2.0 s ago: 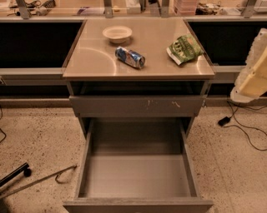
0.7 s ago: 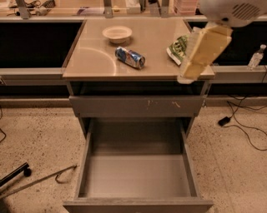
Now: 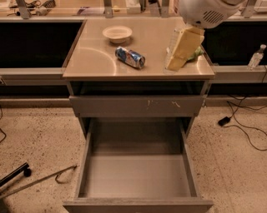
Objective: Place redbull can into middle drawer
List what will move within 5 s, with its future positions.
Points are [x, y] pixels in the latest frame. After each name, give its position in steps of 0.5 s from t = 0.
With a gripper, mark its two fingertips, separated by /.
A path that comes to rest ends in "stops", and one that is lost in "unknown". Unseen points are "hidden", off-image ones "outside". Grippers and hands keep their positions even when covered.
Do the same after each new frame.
robot gripper: [169, 72]/[166, 68] [159, 62]/[157, 58] [151, 57]/[149, 53] [147, 56]/[146, 52] [140, 53]/[140, 48] [133, 49]/[134, 45] [126, 49]/[127, 45] [124, 53]/[125, 48] [121, 56]/[123, 51] [120, 59]/[122, 53] [119, 62]/[121, 55]

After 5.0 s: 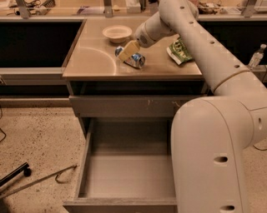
redbull can: [130, 57] [130, 57] [130, 57] [131, 56] [131, 58] [135, 64] [139, 71] [136, 81] [138, 86] [148, 115] [154, 134]
robot gripper: [119, 62]/[121, 55] [119, 64]/[121, 56] [120, 65]/[123, 57] [122, 63]/[126, 55] [123, 64]/[126, 57] [127, 71]/[130, 63] [131, 78]/[133, 69] [129, 87]/[131, 79] [131, 92]/[133, 83] [140, 122]/[142, 112] [146, 141]/[148, 130]

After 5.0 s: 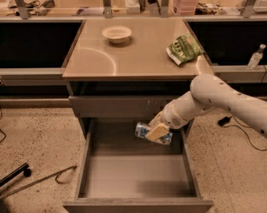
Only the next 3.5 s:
redbull can: [154, 134] [153, 136] [150, 146] [147, 157] [144, 162] [139, 168] [137, 170] [137, 170]
robot gripper: [146, 141]/[148, 130] [145, 142]/[147, 132] [143, 152]/[145, 142] [141, 162]/[143, 153] [138, 167]/[140, 158] [133, 172]/[135, 164] [131, 174]/[133, 166] [131, 174]/[133, 166]

